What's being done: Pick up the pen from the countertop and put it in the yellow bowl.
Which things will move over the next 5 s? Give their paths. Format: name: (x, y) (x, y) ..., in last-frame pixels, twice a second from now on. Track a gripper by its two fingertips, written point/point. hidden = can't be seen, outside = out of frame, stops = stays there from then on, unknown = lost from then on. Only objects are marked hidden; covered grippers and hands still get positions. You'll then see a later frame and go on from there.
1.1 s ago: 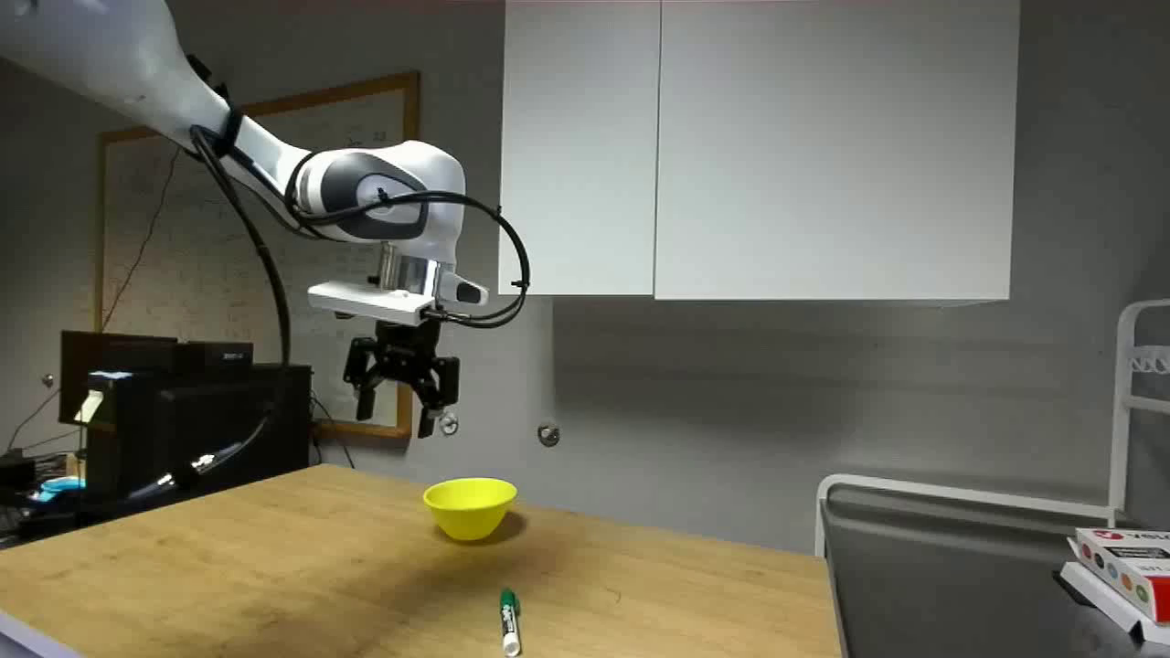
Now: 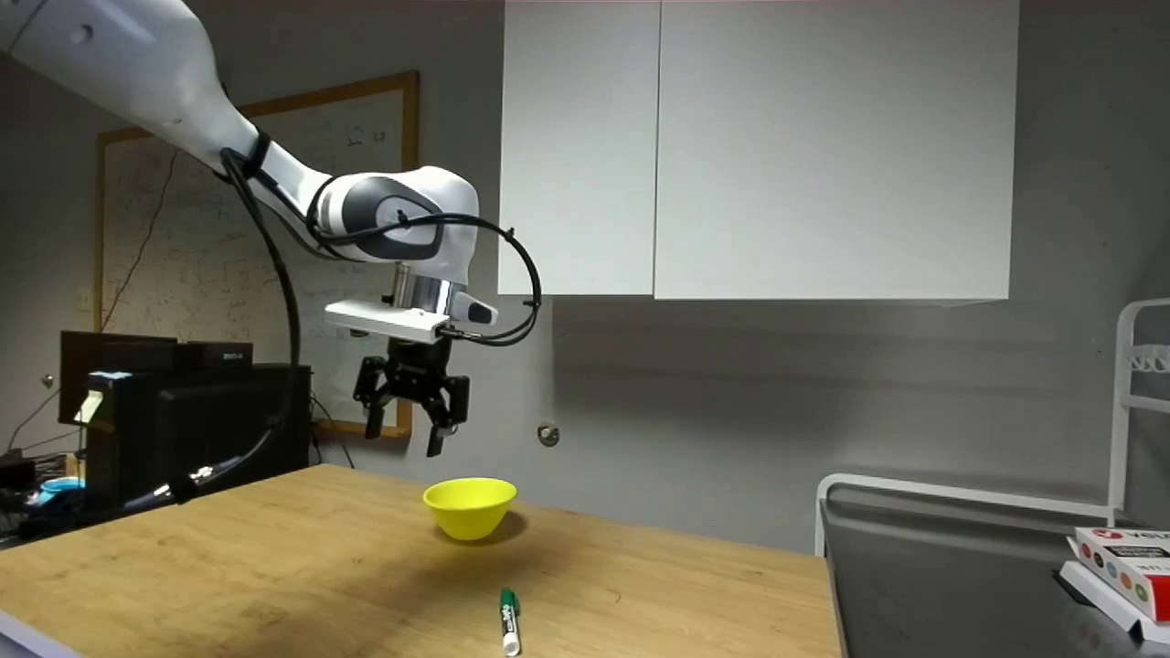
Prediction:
green and white marker pen: (510, 621) (510, 621) (510, 621) (510, 621) (512, 621) (515, 621) (516, 621) (517, 621) (517, 550) (518, 458) (519, 415)
gripper: (432, 454)/(375, 439) (474, 511)/(416, 495) (529, 550)/(468, 535) (559, 572)/(498, 555) (571, 626)/(508, 605) (561, 628)/(497, 611) (548, 631)/(484, 618) (536, 630)/(505, 626) (521, 593)/(507, 591) (522, 461)/(513, 459) (522, 407)/(516, 405)

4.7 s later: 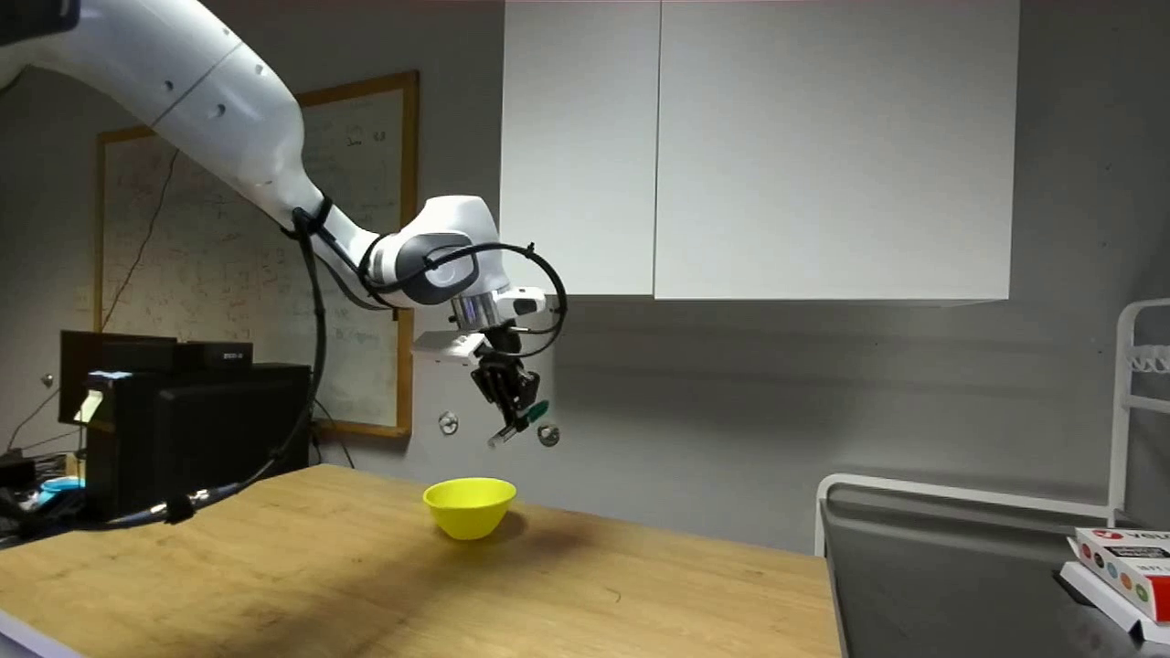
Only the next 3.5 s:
green and white marker pen: (519, 424) (519, 410) (503, 448) (499, 468) (502, 481) (491, 497) (479, 506) (479, 506)
gripper: (522, 429)/(514, 427) (521, 411)/(515, 410) (505, 452)/(500, 450) (495, 471)/(490, 470) (502, 481)/(497, 479) (513, 476)/(498, 472) (514, 476)/(491, 471) (485, 467)/(454, 460)

